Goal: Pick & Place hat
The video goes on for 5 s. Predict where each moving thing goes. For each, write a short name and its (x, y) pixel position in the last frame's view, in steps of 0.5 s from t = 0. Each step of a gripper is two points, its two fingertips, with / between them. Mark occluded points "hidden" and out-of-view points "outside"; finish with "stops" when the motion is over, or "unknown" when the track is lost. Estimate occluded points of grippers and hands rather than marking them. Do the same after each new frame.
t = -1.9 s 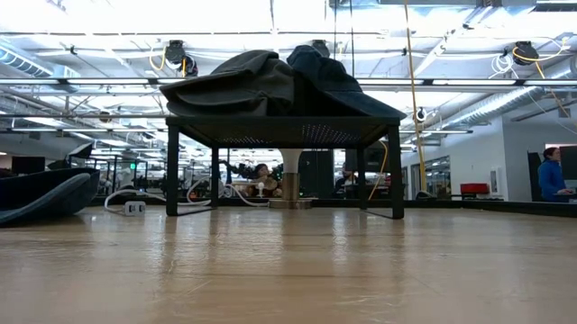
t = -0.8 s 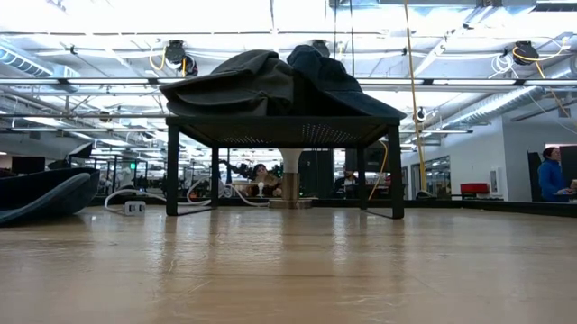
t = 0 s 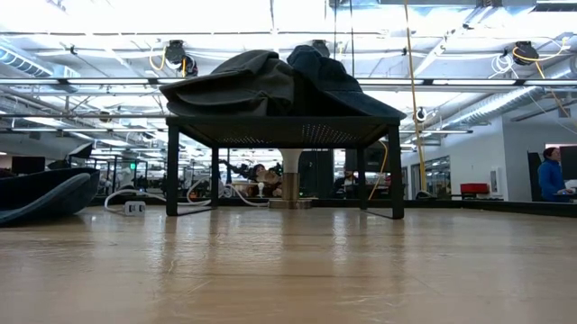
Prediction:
dark blue baseball cap: hidden hidden hidden (296, 11) (342, 16) (368, 32) (360, 60) (357, 73) (346, 77) (337, 80) (332, 82)
robot's left gripper: outside outside outside outside outside outside (355, 1)/outside (342, 24)/(343, 21) (312, 49)/(313, 47) (286, 72)/(288, 71) (280, 81)/(283, 79)

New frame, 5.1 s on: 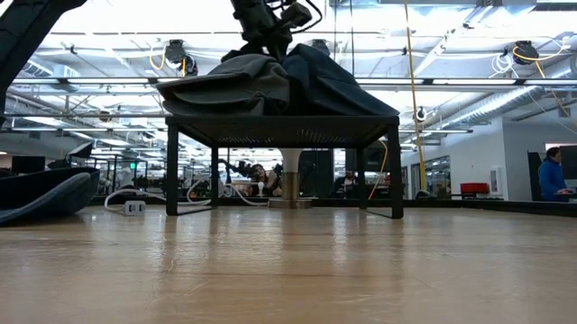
robot's left gripper: (278, 84)/(283, 80) (270, 89)/(292, 74) (267, 59)/(290, 38) outside outside outside outside outside outside outside outside

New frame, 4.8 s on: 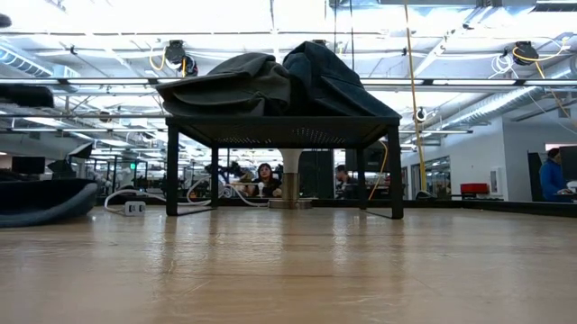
dark blue baseball cap: (43, 202) (34, 173) hidden hidden hidden hidden hidden hidden hidden hidden hidden

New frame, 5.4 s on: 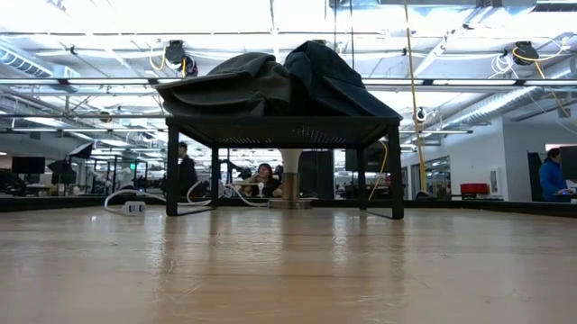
dark blue baseball cap: hidden hidden hidden hidden hidden hidden hidden (341, 13) (361, 39) (358, 60) (351, 62)
robot's left gripper: outside outside outside outside outside outside outside outside outside (350, 4)/(350, 4) (321, 30)/(321, 30)

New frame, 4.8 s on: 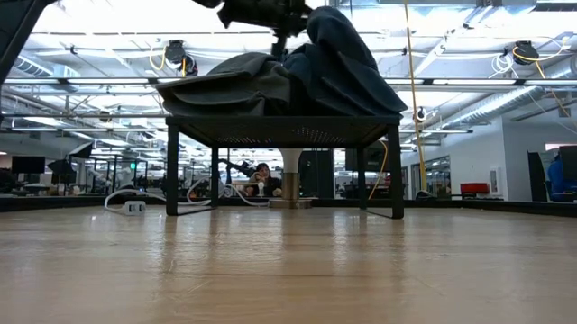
dark blue baseball cap: (353, 61) (348, 63) (343, 65) stops
robot's left gripper: (335, 12)/(335, 12) (307, 56)/(307, 56) (291, 76)/(291, 76) (295, 63)/(300, 56) (284, 59)/(299, 37) (252, 15)/outside outside (167, 3)/outside (164, 66)/(155, 44) (159, 82)/(148, 61) (151, 92)/(140, 71)
robot's right gripper: outside outside outside outside outside outside outside outside (472, 32)/(457, 46) (467, 45)/(453, 56) (477, 58)/(462, 68)

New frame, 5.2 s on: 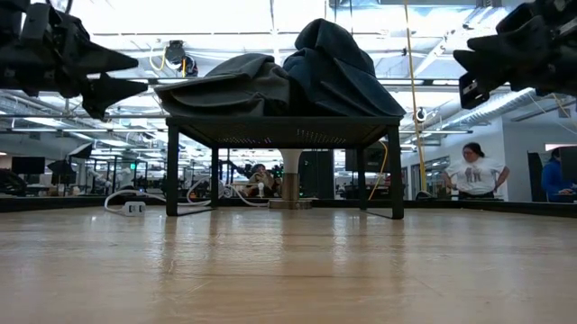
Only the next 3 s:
robot's right gripper: (468, 70)/(456, 80) (442, 108)/(438, 114) (440, 119)/(436, 125) stops

